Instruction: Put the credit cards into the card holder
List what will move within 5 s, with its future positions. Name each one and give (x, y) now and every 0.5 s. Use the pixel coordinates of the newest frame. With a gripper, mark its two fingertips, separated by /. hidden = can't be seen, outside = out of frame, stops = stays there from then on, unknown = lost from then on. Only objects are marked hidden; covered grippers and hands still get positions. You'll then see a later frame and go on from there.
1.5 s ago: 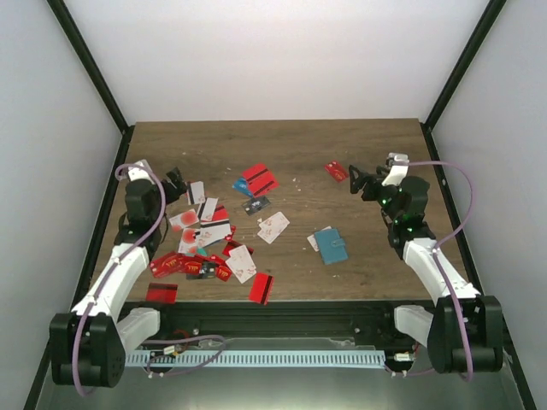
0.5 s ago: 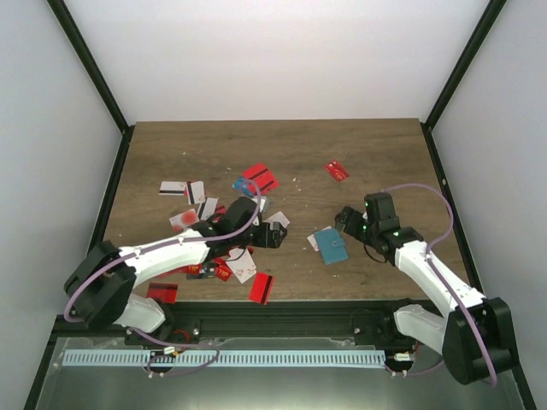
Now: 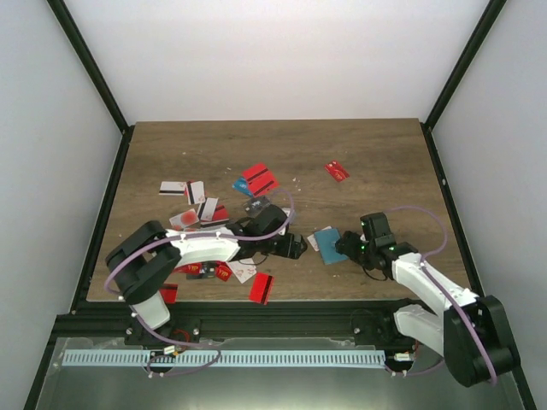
blue card holder: (331, 246) (327, 245) (324, 245) (322, 244) (322, 244) (322, 244) (319, 242) (315, 238) stops
robot's left gripper: (287, 243)/(306, 247) (298, 240)/(316, 244) (304, 243)/(316, 246) (309, 244)/(313, 245) (311, 244)/(312, 244) (310, 243)/(311, 244) (307, 241)/(307, 241) (295, 230)/(308, 234) (292, 227)/(308, 235) (295, 230)/(311, 238) (297, 231)/(307, 236)
robot's right gripper: (336, 244)/(354, 254) (321, 251)/(333, 257) (328, 244)/(342, 251) (321, 241)/(335, 245) (319, 240)/(333, 242) (325, 242)/(333, 243) (333, 242)/(334, 242) (333, 236)/(333, 236) (327, 228)/(327, 228) stops

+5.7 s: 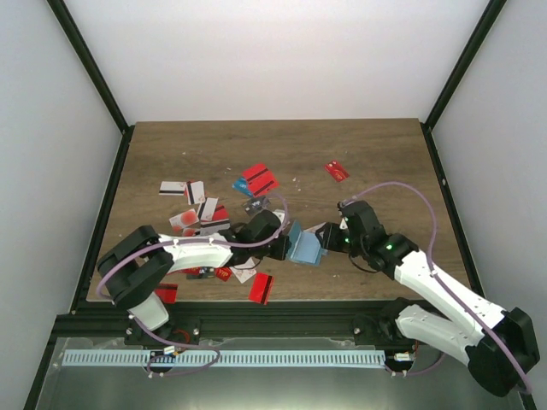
red card with black stripe: (261, 288) (261, 288) (261, 288) (261, 288) (261, 288) (261, 288) (264, 289) (268, 289) (263, 284) (283, 231) (288, 220)
robot's left gripper: (290, 245)/(290, 245) (291, 248)/(292, 248) (276, 250)/(290, 251) (246, 262)/(261, 265) (246, 272)/(257, 275) (248, 283)/(258, 287) (256, 290)/(265, 294) (259, 293)/(268, 297) (254, 285)/(266, 291) (244, 229)/(263, 236) (264, 215)/(275, 225)
robot's right gripper: (316, 233)/(327, 235) (301, 242)/(306, 243) (296, 251)/(301, 252) (284, 278)/(289, 278) (268, 310)/(278, 311) (265, 303)/(275, 307) (264, 300)/(273, 304) (267, 300)/(272, 303) (267, 298)/(267, 298) (282, 240)/(282, 240) (295, 234)/(295, 234)

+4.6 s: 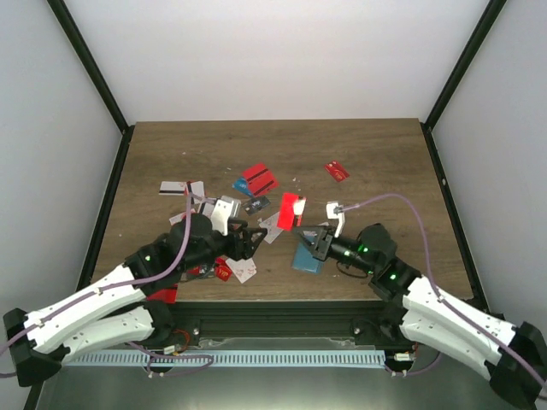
blue card holder: (309, 255) (309, 255) (309, 255) (309, 255) (309, 255) (309, 255) (308, 255) (304, 254) (300, 254) (295, 255) (291, 256)
red card with black stripe: (291, 212) (287, 223) (283, 225) (278, 227) (274, 237) (274, 243) (276, 246) (276, 247) (274, 248) (270, 245) (265, 238)
robot's left gripper: (248, 223)/(267, 231) (269, 217)/(277, 227) (282, 226)/(282, 226) (275, 223)/(275, 223) (276, 236)/(276, 236) (277, 242)/(277, 242) (279, 245)/(279, 245) (280, 246)/(280, 246) (277, 245)/(277, 245) (283, 247)/(283, 247) (269, 237)/(269, 237)
robot's right gripper: (293, 229)/(293, 229) (293, 239)/(293, 239) (293, 243)/(293, 243) (302, 232)/(310, 231) (315, 241)/(326, 243) (312, 250)/(324, 253) (311, 248)/(324, 251) (304, 244)/(316, 246) (290, 244)/(299, 245) (277, 246)/(285, 247) (275, 248)/(280, 249)

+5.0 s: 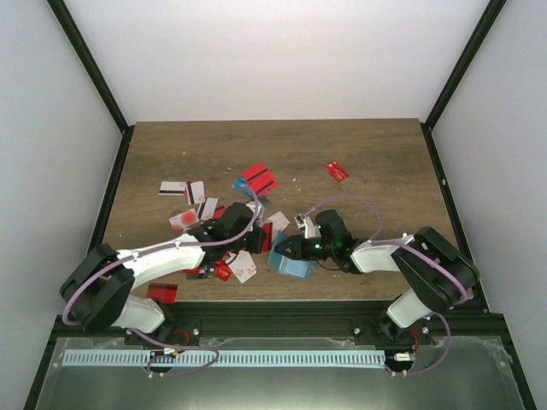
red card with black stripe: (264, 237) (260, 236) (261, 245) (266, 245) (271, 246) (274, 247) (275, 246) (275, 245) (277, 248) (279, 250) (281, 253)
robot's left gripper: (266, 236)/(266, 236) (260, 234)/(260, 234) (263, 244)/(263, 244) (267, 243)/(267, 243) (272, 244)/(272, 244) (276, 245)/(276, 245) (276, 244)/(276, 244) (275, 242)/(275, 242) (276, 245)/(276, 245) (277, 248)/(277, 248) (278, 252)/(278, 252)
robot's right gripper: (275, 249)/(280, 250) (269, 251)/(276, 252) (271, 253)/(278, 253) (280, 248)/(288, 247) (295, 256)/(302, 256) stops

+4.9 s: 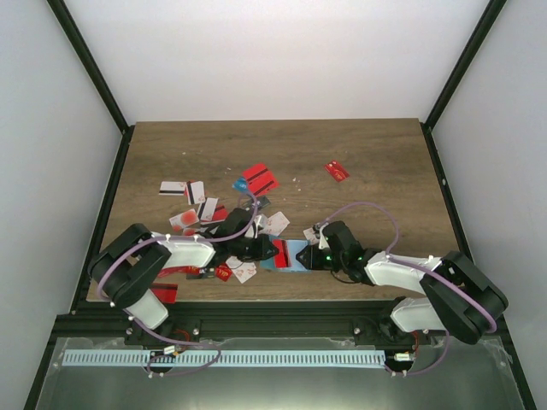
red card with black stripe: (280, 253) (285, 254) (288, 254) (289, 252) (289, 251) (288, 249) (287, 248) (287, 246) (288, 245) (292, 246) (293, 246)
robot's left gripper: (278, 252)/(278, 252) (283, 252)/(283, 252) (286, 251)/(286, 251) (287, 250)/(287, 250) (289, 248)/(289, 248) (284, 246)/(290, 246) (279, 245)/(288, 247) (280, 243)/(288, 244) (281, 243)/(291, 246) (286, 243)/(300, 248) (282, 238)/(298, 243)
robot's right gripper: (297, 257)/(303, 257) (297, 257)/(303, 257) (303, 259)/(311, 260) (304, 259)/(311, 260) (302, 257)/(309, 257) (302, 257)/(309, 256) (301, 256)/(308, 256) (297, 252)/(304, 251) (297, 250)/(304, 250) (301, 249)/(308, 248) (299, 241)/(306, 241)

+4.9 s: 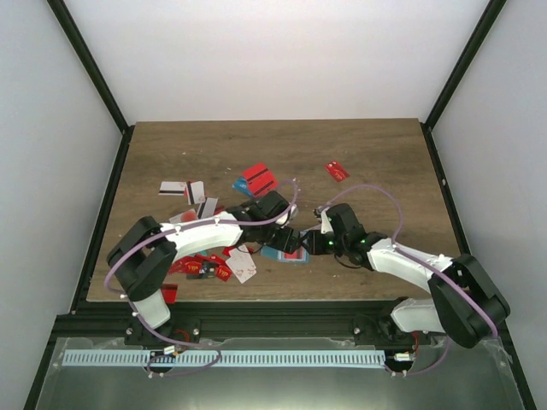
robot's left gripper: (281, 239)/(300, 245) (286, 245)/(287, 245) (286, 249)/(286, 249) (288, 248)/(288, 248) (288, 248)/(288, 248) (294, 250)/(294, 250) (283, 239)/(283, 239) (261, 239)/(262, 239) (244, 240)/(249, 240) (218, 235)/(235, 233) (191, 228)/(211, 221)
robot's right gripper: (300, 241)/(307, 241) (296, 242)/(303, 243) (297, 245)/(305, 246) (297, 245)/(304, 246) (295, 245)/(303, 246) (294, 243)/(301, 243) (293, 244)/(300, 245) (281, 247)/(290, 247) (266, 248)/(277, 248) (253, 228)/(265, 226) (233, 212)/(244, 211)

